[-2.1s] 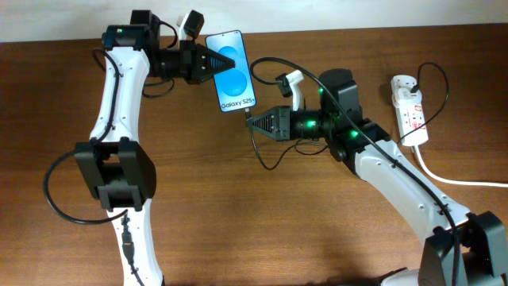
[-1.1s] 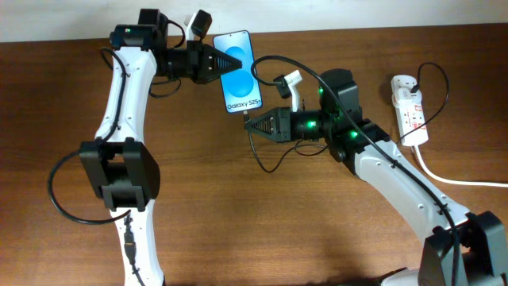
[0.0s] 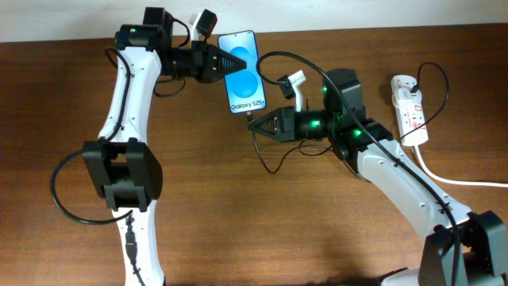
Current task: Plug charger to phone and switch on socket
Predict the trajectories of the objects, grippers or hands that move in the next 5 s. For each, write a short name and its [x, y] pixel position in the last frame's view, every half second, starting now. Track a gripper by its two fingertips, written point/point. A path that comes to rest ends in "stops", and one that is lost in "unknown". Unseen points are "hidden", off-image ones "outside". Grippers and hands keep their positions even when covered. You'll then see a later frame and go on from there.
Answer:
blue-screen Galaxy smartphone: [242, 71] [239, 69] [239, 69] [240, 68] [237, 68] [227, 66] [224, 65] [225, 58] [227, 53] [233, 56] [246, 60]
black charger cable: [329, 147] [329, 145] [329, 144] [330, 143] [328, 143] [327, 142] [324, 141] [325, 139] [330, 140] [338, 155] [327, 153]
robot's left gripper: [245, 64]/[245, 63] [243, 61]/[243, 61] [243, 62]/[243, 62] [244, 61]/[244, 61] [244, 61]/[244, 61] [241, 60]/[241, 60] [227, 57]/[227, 56] [229, 54]/[229, 53] [229, 45]/[229, 45] [230, 45]/[230, 45] [249, 51]/[249, 50]
robot's right gripper: [251, 126]/[251, 126] [250, 121]/[250, 121] [249, 121]/[249, 121] [254, 118]/[255, 118] [248, 119]/[248, 119] [248, 119]/[248, 119] [246, 114]/[247, 114] [241, 111]/[241, 111] [251, 106]/[251, 106] [262, 111]/[262, 111] [253, 109]/[253, 109]

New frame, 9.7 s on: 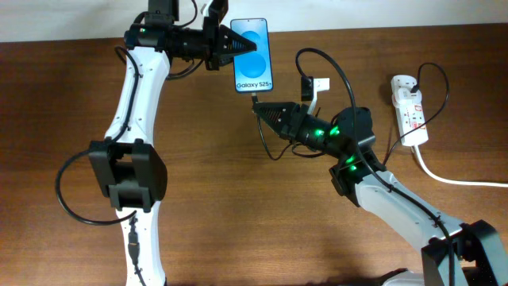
blue-screen Galaxy smartphone: [252, 55] [252, 55] [252, 55] [256, 56] [259, 57] [264, 59] [264, 60] [241, 90] [232, 119] [231, 128] [229, 130]
black charger cable: [329, 151] [329, 151] [329, 151] [331, 151] [332, 151] [335, 150] [337, 149] [334, 158] [334, 164] stops
robot's left gripper: [255, 47]/[255, 46] [255, 47]/[256, 46] [256, 47]/[256, 46] [258, 48]/[258, 47] [263, 49]/[263, 49] [266, 50]/[267, 50] [268, 51]/[268, 51] [242, 89]/[243, 89] [234, 117]/[235, 116] [226, 126]/[238, 121] [206, 129]/[225, 124]
robot's right gripper: [256, 107]/[256, 107] [256, 106]/[257, 106] [258, 106]/[258, 106] [260, 105]/[260, 106] [261, 107]/[261, 107] [265, 107]/[265, 107] [269, 100]/[271, 105] [265, 115]/[275, 130] [267, 136]/[283, 153] stops

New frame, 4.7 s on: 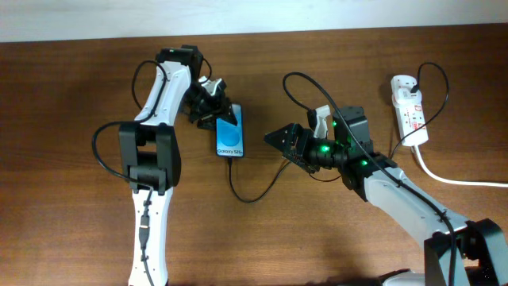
robot's left gripper: [222, 129]/[236, 124] [201, 127]/[220, 123] [161, 76]/[200, 69] stops
robot's right gripper: [267, 139]/[284, 153] [267, 145]/[286, 157] [287, 148]/[318, 148] [348, 133]/[387, 139] [487, 98]/outside [463, 87]/[489, 113] [424, 104]/[451, 125] [418, 106]/[446, 125] [418, 108]/[446, 128] stops

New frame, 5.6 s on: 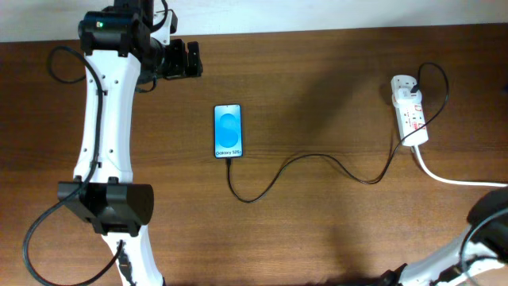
robot's left gripper: [161, 76]/[200, 69] [161, 76]/[200, 69] [161, 76]/[200, 69] [161, 76]/[200, 69] [161, 76]/[200, 69] [161, 77]/[200, 70] [161, 77]/[200, 70] [161, 77]/[200, 70] [153, 83]/[193, 78] [125, 155]/[166, 149] [129, 176]/[173, 178]
robot's right gripper: [501, 88]/outside [448, 119]/[500, 139] [445, 109]/[493, 130] [450, 107]/[497, 128] [418, 66]/[472, 74] [386, 139]/[434, 143] [363, 170]/[405, 171] stops

